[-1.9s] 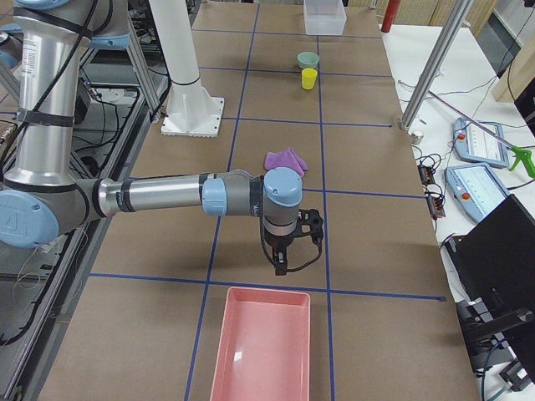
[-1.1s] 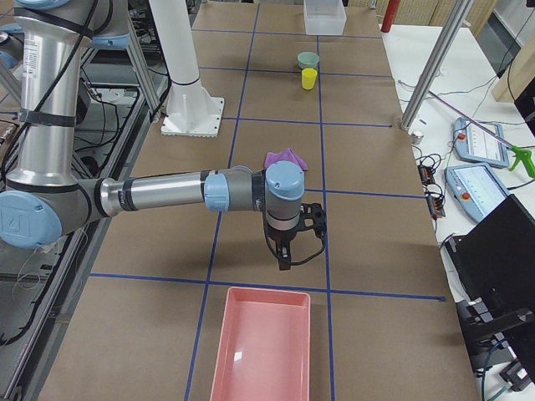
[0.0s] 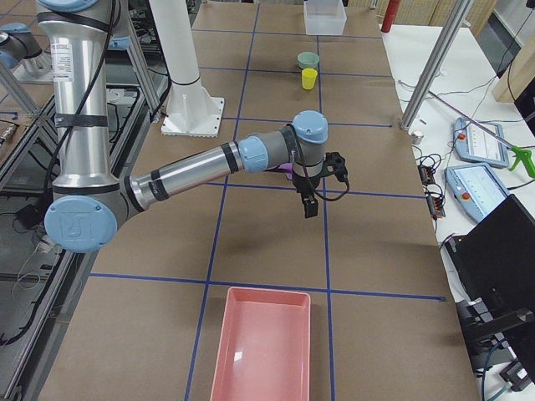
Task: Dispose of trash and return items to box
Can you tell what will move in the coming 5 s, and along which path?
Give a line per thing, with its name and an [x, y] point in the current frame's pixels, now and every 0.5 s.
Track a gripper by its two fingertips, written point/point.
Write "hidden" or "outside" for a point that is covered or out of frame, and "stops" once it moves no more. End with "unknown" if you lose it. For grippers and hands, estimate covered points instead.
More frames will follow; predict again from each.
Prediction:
pale green bowl: [308, 60] [308, 60] [308, 60] [309, 60] [309, 58] [316, 33] [324, 9] [322, 3] [317, 4] [314, 5] [314, 7]
robot's left gripper: outside [306, 18]/[304, 25] [308, 38]/[305, 46] [309, 51]/[307, 55] [309, 49]/[309, 50] [317, 20]/[317, 20] outside outside outside outside outside
robot's right gripper: [300, 193]/[308, 216] [303, 177]/[309, 198] [302, 171]/[307, 190] stops

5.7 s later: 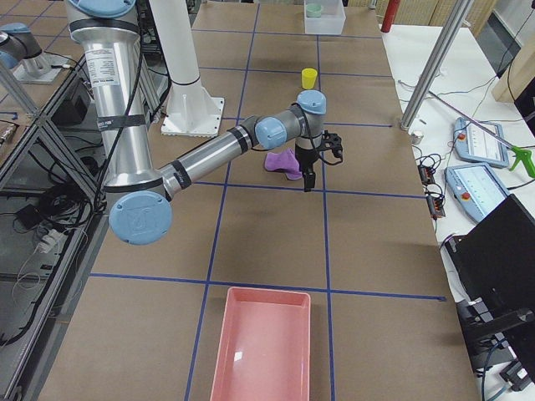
yellow cup: [309, 79] [309, 79] [309, 79] [309, 79] [315, 66] [324, 45] [325, 29] [325, 14] [325, 9] [324, 13] [324, 16]
robot's left gripper: outside [320, 35]/[320, 41] [310, 61]/[310, 68] [309, 66]/[308, 71] [310, 66]/[310, 66] [323, 32]/[323, 32] outside outside [320, 3]/[320, 3] [321, 7]/[321, 8] outside/[328, 2]

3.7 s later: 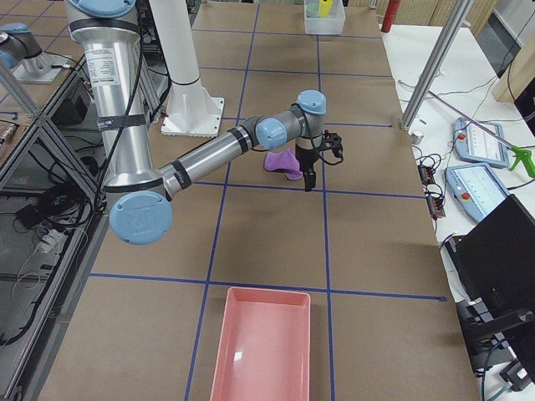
purple cloth: [286, 163] [286, 163] [286, 163] [286, 163] [286, 163] [286, 163] [286, 163] [289, 163] [293, 163] [293, 195] [293, 228]
robot's left gripper: outside [320, 6]/[320, 6] [322, 4]/[323, 8] outside outside outside outside stops
robot's right gripper: [303, 173]/[308, 191] [303, 173]/[308, 191] [303, 172]/[308, 190] [300, 163]/[303, 182] [286, 147]/[283, 164] [279, 141]/[274, 155] [285, 148]/[282, 157] [290, 152]/[288, 158] [296, 150]/[296, 151] [307, 163]/[307, 164] [308, 206]/[308, 207]

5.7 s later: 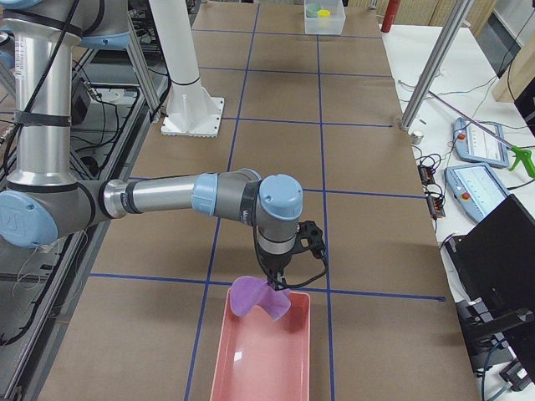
purple cloth: [259, 298] [260, 316] [261, 333] [262, 338] stops
robot's right gripper: [272, 281]/[273, 282] [266, 316]/[266, 318] [285, 282]/[289, 309] [299, 254]/[303, 283] [293, 255]/[296, 284] [284, 262]/[285, 291] [280, 262]/[281, 292] [279, 261]/[280, 291] [278, 261]/[279, 291] [278, 259]/[279, 288] [278, 256]/[281, 285]

